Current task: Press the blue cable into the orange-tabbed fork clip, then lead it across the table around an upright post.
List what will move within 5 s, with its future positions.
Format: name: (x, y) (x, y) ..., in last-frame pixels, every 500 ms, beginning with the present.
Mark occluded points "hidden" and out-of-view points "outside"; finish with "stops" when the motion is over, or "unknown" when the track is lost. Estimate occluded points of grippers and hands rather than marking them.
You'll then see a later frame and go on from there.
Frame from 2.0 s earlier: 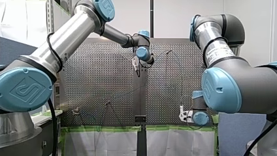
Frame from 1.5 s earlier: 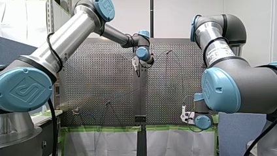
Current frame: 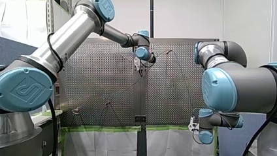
blue cable: (146, 75) (147, 75) (147, 74) (149, 75) (151, 78) (151, 83) (151, 83) (150, 76) (144, 64) (145, 67) (146, 69)
robot's left gripper: (154, 59) (157, 54) (161, 52) (164, 53) (168, 54) (169, 57) (168, 58) (167, 48) (162, 37) (156, 42) (157, 43)
robot's right gripper: (206, 124) (204, 128) (204, 128) (203, 128) (203, 128) (203, 128) (203, 128) (202, 128) (200, 128) stops

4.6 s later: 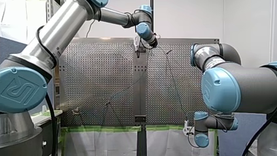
blue cable: (146, 69) (146, 69) (146, 68) (146, 68) (147, 69) (147, 73) (147, 77) (145, 82) (140, 103) (133, 129) (133, 137)
robot's left gripper: (155, 44) (158, 44) (159, 43) (162, 42) (161, 43) (157, 47) (155, 50) (150, 52) (151, 52) stops
robot's right gripper: (199, 128) (199, 128) (199, 128) (198, 127) (198, 128) (198, 128) (198, 128) (198, 127) (198, 128) (194, 121) (191, 110)

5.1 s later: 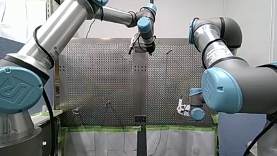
blue cable: (133, 138) (134, 138) (137, 137) (140, 135) (143, 134) (144, 133) (147, 133) (146, 131) (147, 130) (147, 129) (145, 128)
robot's left gripper: (152, 51) (152, 50) (151, 52) (150, 49) (150, 48) (150, 48) (152, 47) (155, 46) (159, 47) (161, 51) (162, 50)
robot's right gripper: (191, 108) (191, 98) (192, 88) (189, 75) (190, 63) (194, 66) (195, 59) (193, 56) (192, 51) (191, 47) (186, 44)

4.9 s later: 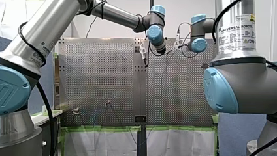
blue cable: (145, 128) (145, 128) (145, 128) (145, 128) (144, 128) (144, 126) (143, 124) (142, 119) (141, 115) (141, 112) (141, 111)
robot's left gripper: (162, 50) (162, 52) (166, 56) (166, 54) (163, 52) (160, 51) (158, 51) (157, 41) (159, 39) (159, 38) (157, 40)
robot's right gripper: (187, 45) (184, 43) (183, 43) (181, 42) (180, 41) (179, 41) (179, 41) (181, 42) (183, 43) (185, 39) (187, 37)

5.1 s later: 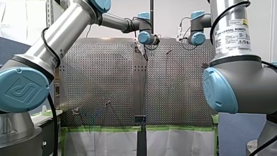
robot's left gripper: (157, 41) (158, 48) (158, 53) (158, 58) (157, 60) stops
robot's right gripper: (187, 39) (191, 47) (191, 53) (190, 62) (189, 66) (189, 67) (189, 67) (188, 68) (188, 72) (189, 73) (189, 79)

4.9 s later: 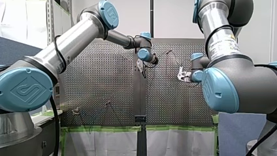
blue cable: (143, 109) (144, 106) (145, 104) (145, 102) (145, 99) (145, 97) (145, 94) (145, 90) (145, 89) stops
robot's right gripper: (189, 78) (189, 81) (189, 84) (189, 87) (189, 93) (190, 95) (191, 99) (192, 104) stops

